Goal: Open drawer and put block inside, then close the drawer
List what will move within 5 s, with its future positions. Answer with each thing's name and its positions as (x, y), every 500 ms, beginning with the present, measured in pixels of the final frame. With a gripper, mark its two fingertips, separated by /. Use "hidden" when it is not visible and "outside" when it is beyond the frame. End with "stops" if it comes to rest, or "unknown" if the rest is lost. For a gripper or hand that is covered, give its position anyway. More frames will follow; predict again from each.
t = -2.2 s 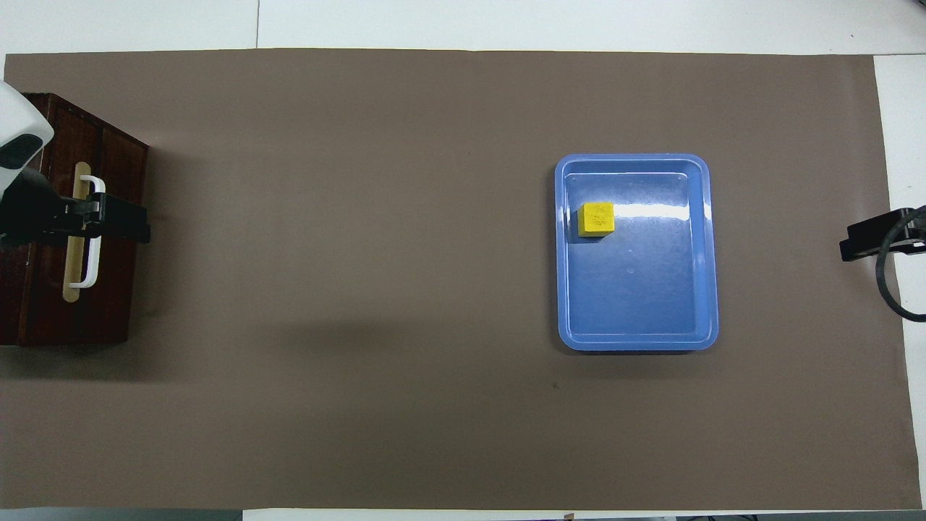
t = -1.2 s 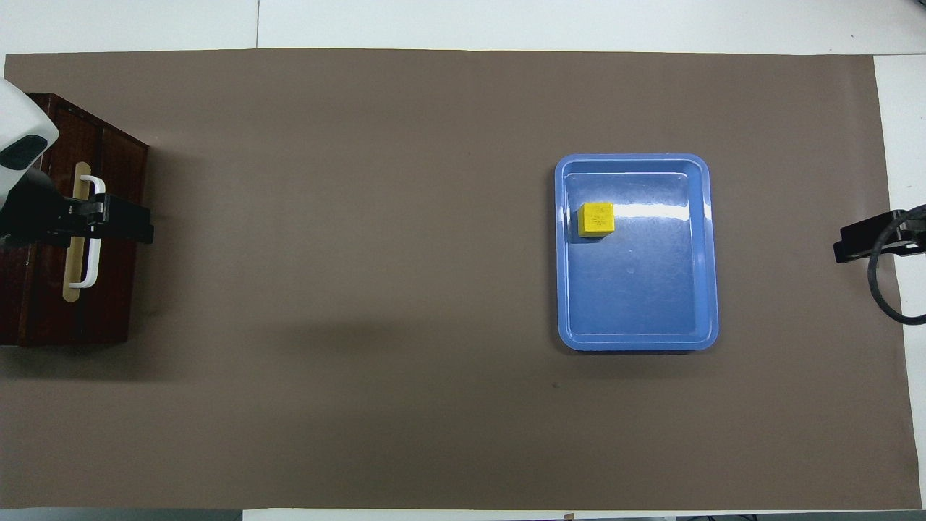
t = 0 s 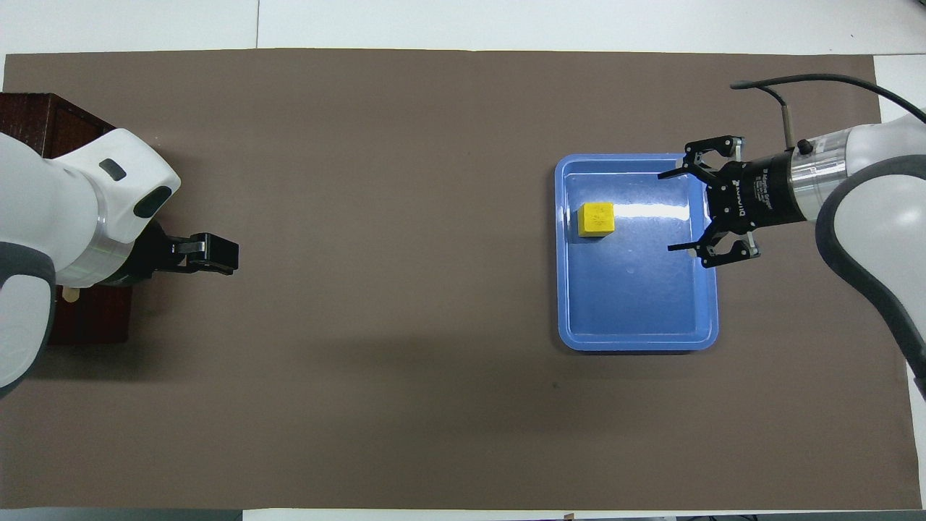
yellow block: (596, 219) (596, 219) (596, 219) (596, 219) (596, 219) (596, 219) (596, 219) (595, 220) (594, 214) (604, 202) (588, 195)
wooden drawer with white handle: (46, 227) (46, 227) (46, 227) (46, 227) (46, 227) (46, 227) (57, 227) (86, 227) (103, 227) stops
robot's left gripper: (223, 266)/(146, 270) (211, 264)/(136, 263) (195, 250)/(124, 240) (167, 231)/(95, 224) (150, 228)/(81, 220) (152, 225)/(84, 216) (163, 225)/(96, 216) (214, 228)/(151, 217) (229, 236)/(167, 223) (235, 228)/(171, 218) (246, 208)/(177, 211)
robot's right gripper: (671, 244)/(661, 179) (635, 246)/(633, 188) (623, 246)/(619, 194) (621, 238)/(618, 186) (611, 240)/(607, 189) (609, 243)/(604, 193) (609, 243)/(603, 194) (596, 235)/(593, 206) (595, 228)/(591, 198) (609, 212)/(600, 178) (604, 211)/(596, 171)

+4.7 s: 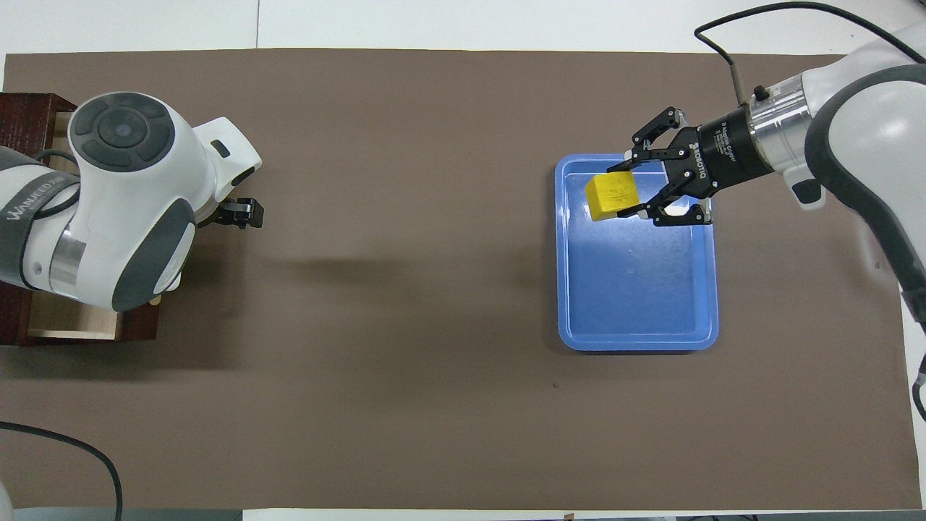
yellow block: (612, 195) (569, 195) (468, 197) (405, 209) (383, 211) stops
robot's left gripper: (236, 221)/(169, 213) (250, 188)/(180, 211) (281, 177)/(251, 242) (305, 188)/(308, 259) (336, 197)/(342, 267) (342, 176)/(350, 245) (353, 179)/(359, 248) (363, 183)/(368, 252) (368, 191)/(372, 244) (369, 193)/(372, 232) (369, 193)/(372, 232)
robot's right gripper: (619, 212)/(609, 174) (578, 214)/(570, 174) (470, 216)/(465, 175) (402, 229)/(400, 191) (387, 233)/(385, 194) stops

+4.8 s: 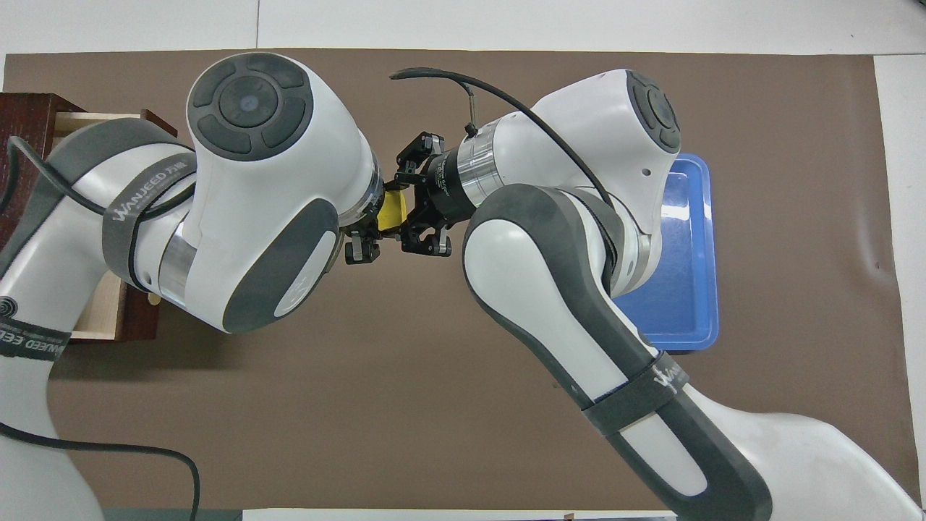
yellow block: (386, 210) (386, 209) (378, 207) (302, 192) (160, 171) (90, 172) (97, 185) (111, 206) stops
robot's left gripper: (369, 193)/(372, 232) (369, 191)/(372, 230) (369, 188)/(372, 226) (309, 176)/(310, 215) (143, 146)/(138, 186) (61, 146)/(54, 186) (80, 163)/(75, 198) (101, 189)/(95, 222) (99, 185)/(91, 233) (113, 157)/(100, 222) (179, 180)/(169, 241)
robot's right gripper: (387, 231)/(384, 192) (388, 232)/(387, 187) (398, 239)/(398, 172) (516, 197)/(519, 130) (691, 192)/(678, 120) (828, 207)/(766, 166) (910, 210)/(826, 210) (911, 257)/(827, 261) (895, 248)/(816, 250) (902, 237)/(822, 239) (902, 233)/(822, 234)

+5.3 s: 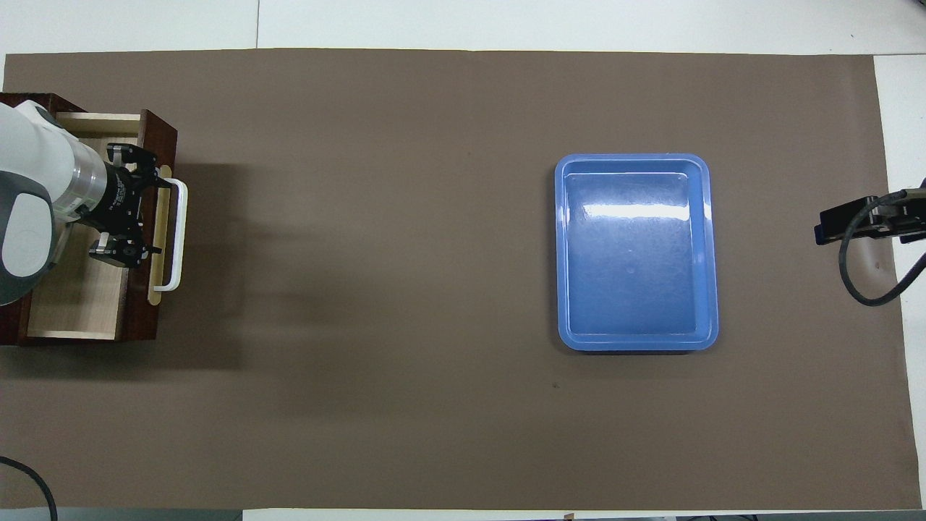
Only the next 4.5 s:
yellow block: hidden (98, 214) (59, 214) hidden hidden hidden hidden hidden hidden hidden
wooden drawer with white handle: (104, 227) (89, 227) (62, 227) (48, 227) stops
robot's left gripper: (159, 186)/(151, 247) (121, 185)/(115, 246) (79, 187)/(69, 249) (53, 193)/(41, 254) (55, 182)/(40, 245) (120, 147)/(87, 213) (150, 192)/(75, 225) (130, 238)/(47, 240) (145, 248)/(66, 251) (154, 255)/(75, 255)

